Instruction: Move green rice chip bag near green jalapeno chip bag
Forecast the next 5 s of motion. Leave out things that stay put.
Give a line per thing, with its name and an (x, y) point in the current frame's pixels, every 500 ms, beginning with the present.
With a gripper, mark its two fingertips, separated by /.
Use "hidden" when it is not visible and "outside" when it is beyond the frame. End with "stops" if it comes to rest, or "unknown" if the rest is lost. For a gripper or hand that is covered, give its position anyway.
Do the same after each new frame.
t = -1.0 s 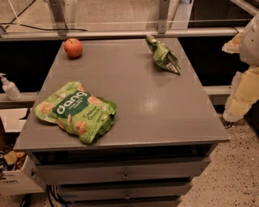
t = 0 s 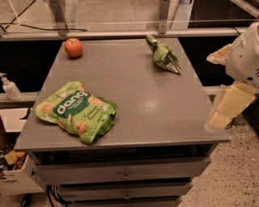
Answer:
green Dang rice chip bag: (76, 112) (76, 112) (76, 112) (76, 112) (76, 112) (76, 112) (75, 112) (75, 111) (74, 110) (92, 100) (110, 91)
robot gripper: (208, 129)/(208, 59) (172, 137)/(178, 71) (135, 143)/(144, 78) (135, 144)/(145, 79) (122, 147)/(136, 82) (104, 149)/(123, 86) (88, 146)/(109, 92) (78, 141)/(98, 97) (80, 135)/(94, 103) (98, 122)/(108, 96) (115, 108)/(125, 85)

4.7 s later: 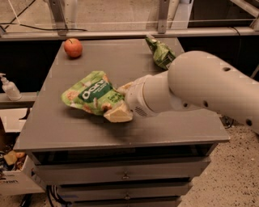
green Dang rice chip bag: (100, 95) (115, 88) (130, 84) (143, 82) (154, 78) (156, 74) (158, 71) (159, 71) (160, 71) (161, 71) (162, 72)
dark green jalapeno chip bag: (164, 55) (164, 55) (164, 55) (164, 55) (164, 55) (166, 52) (168, 49) (169, 48) stops
robot gripper: (104, 116)/(115, 91) (120, 105)/(129, 83) (134, 99)/(142, 79) (147, 96)/(155, 77) (159, 90)/(167, 72) (162, 86)/(170, 69) (164, 82)/(171, 67) (164, 84)/(173, 65) (164, 86)/(175, 63) (167, 93)/(187, 57) (177, 101)/(209, 55)

